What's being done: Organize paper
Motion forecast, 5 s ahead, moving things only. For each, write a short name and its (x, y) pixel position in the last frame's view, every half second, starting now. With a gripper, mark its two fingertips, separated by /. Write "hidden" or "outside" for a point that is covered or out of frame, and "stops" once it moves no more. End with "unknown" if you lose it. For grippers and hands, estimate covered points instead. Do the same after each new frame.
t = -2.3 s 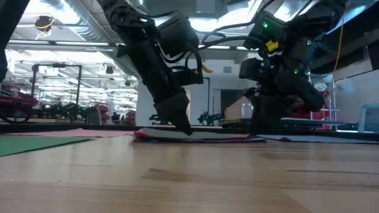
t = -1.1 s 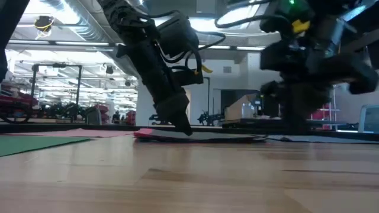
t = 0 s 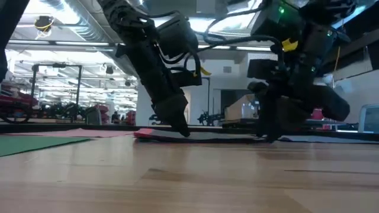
gray paper sheet: (206, 135) (208, 135) (234, 130) (299, 140) (355, 156) (366, 150) stops
left gripper: (187, 137)/(189, 135) (188, 137)/(190, 135) (194, 105)/(197, 104) (197, 99)/(200, 96) (197, 90)/(201, 86) (200, 76)/(205, 70) (198, 85)/(204, 79) stops
right gripper: (259, 137)/(269, 142) (269, 141)/(272, 143) (307, 125)/(310, 127) outside outside outside outside outside outside (335, 128)/(339, 131) (323, 144)/(328, 146)

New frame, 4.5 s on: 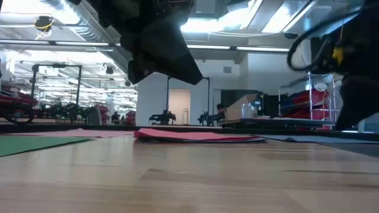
gray paper sheet: (366, 150) (365, 150) (361, 150) (358, 150) (355, 150) stops
left gripper: (197, 85)/(203, 79) (197, 85)/(203, 79) (196, 85)/(202, 79) (191, 87)/(197, 81) (186, 88)/(193, 82) (174, 100)/(180, 95) (171, 108)/(176, 104) (175, 108)/(180, 104) (155, 101)/(160, 97) (147, 105)/(151, 100) (146, 100)/(150, 95)
right gripper: (335, 128)/(339, 131) (323, 144)/(328, 146) (320, 144)/(326, 147) (305, 134)/(310, 136) (289, 123)/(294, 126) (267, 121)/(272, 124) (253, 120)/(260, 124) (239, 125)/(246, 128) (227, 135)/(234, 138) (225, 138)/(229, 141) (227, 130)/(231, 132)

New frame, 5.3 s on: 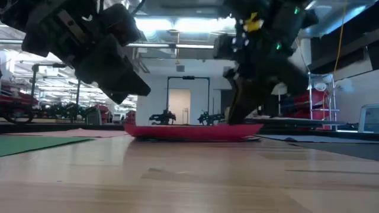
red paper sheet: (192, 131) (197, 137) (202, 142) (203, 149) (198, 157) (194, 164) (194, 164) (194, 165) (192, 168) (191, 172) (192, 172)
left gripper: (146, 96)/(150, 91) (133, 79)/(141, 68) (120, 61)/(131, 46) (112, 51)/(125, 34) (111, 54)/(124, 36) (109, 58)/(122, 40) (108, 59)/(122, 41) (108, 59)/(122, 42) (106, 61)/(120, 44) (104, 64)/(118, 46) (98, 66)/(114, 50)
right gripper: (229, 123)/(233, 125) (232, 113)/(238, 115) (235, 102)/(242, 106) (244, 123)/(253, 128) (253, 148)/(265, 153) (264, 122)/(278, 126) (325, 159)/(339, 165) (366, 176)/(368, 180) (309, 153)/(316, 156) (252, 129)/(264, 133) (224, 140)/(231, 142)

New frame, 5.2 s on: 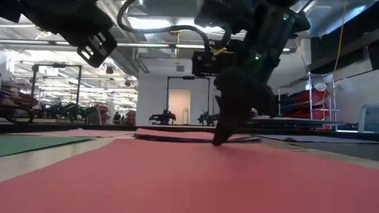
red paper sheet: (192, 172) (195, 170) (202, 170) (220, 172) (221, 172) (221, 172) (221, 172) (221, 172) (217, 172) (210, 172) (203, 172)
pinkish-red paper sheet: (192, 135) (192, 135) (192, 135) (192, 135) (191, 135) (195, 134) (197, 134) (200, 134) stops
stack of colored paper: (195, 138) (195, 138) (195, 138) (194, 138) (193, 137) (197, 137) (200, 136) (203, 136) stops
left gripper: (96, 67)/(113, 51) (96, 68)/(113, 51) (94, 68)/(111, 50) (86, 66)/(104, 49) (78, 67)/(96, 50) (70, 68)/(89, 50) (65, 68)/(86, 50) (61, 68)/(82, 50) (58, 70)/(80, 51) (56, 72)/(78, 53) (53, 73)/(77, 55)
right gripper: (213, 144)/(217, 146) (210, 138)/(215, 140) (205, 132)/(209, 134) (188, 128)/(192, 130) (186, 137)/(190, 138) (190, 136)/(194, 137) (196, 133)/(200, 134) (202, 130)/(207, 131) (206, 133)/(210, 134) (208, 139)/(212, 140) (210, 145)/(214, 147)

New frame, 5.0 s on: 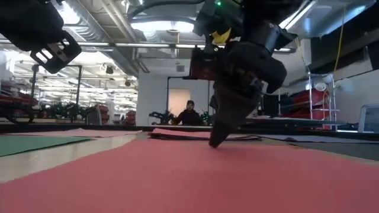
pinkish-red paper sheet: (201, 134) (201, 134) (201, 134) (202, 134) (202, 134) (202, 134) (202, 134) (201, 134) (208, 135) (217, 136) (226, 138)
left gripper: (53, 73)/(77, 55) (64, 72)/(86, 51) (65, 75)/(88, 59) (66, 78)/(90, 67) (66, 79)/(90, 69) (65, 79)/(89, 69) (64, 80)/(88, 71) (63, 81)/(87, 72) (63, 81)/(86, 72) stops
right gripper: (210, 145)/(214, 147) (174, 109)/(178, 112) (169, 122)/(173, 124) (163, 134)/(167, 136) (160, 132)/(164, 134) (156, 126)/(161, 128) (159, 132)/(163, 136) (161, 136)/(165, 138) (171, 138)/(175, 140) (182, 140)/(186, 142) (193, 143)/(197, 145)

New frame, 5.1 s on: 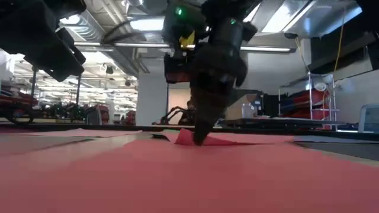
pinkish-red paper sheet: (228, 138) (224, 119) (221, 101) (227, 88) (200, 151) (192, 167) (192, 167) (192, 167) (192, 167) (194, 168) (200, 170)
left gripper: (60, 82)/(83, 72) (59, 82)/(83, 72) (58, 82)/(82, 72) (58, 83)/(82, 73) (56, 83)/(82, 73) (56, 83)/(82, 73) (56, 83)/(82, 73) (53, 84)/(78, 75) (50, 86)/(74, 78) stops
right gripper: (195, 143)/(200, 146) (183, 88)/(189, 90) (174, 43)/(180, 46) outside outside (192, 84)/(199, 88) (201, 109)/(205, 111) (207, 123)/(212, 125) (213, 134)/(218, 134) (223, 140)/(230, 141) (235, 140)/(243, 140)

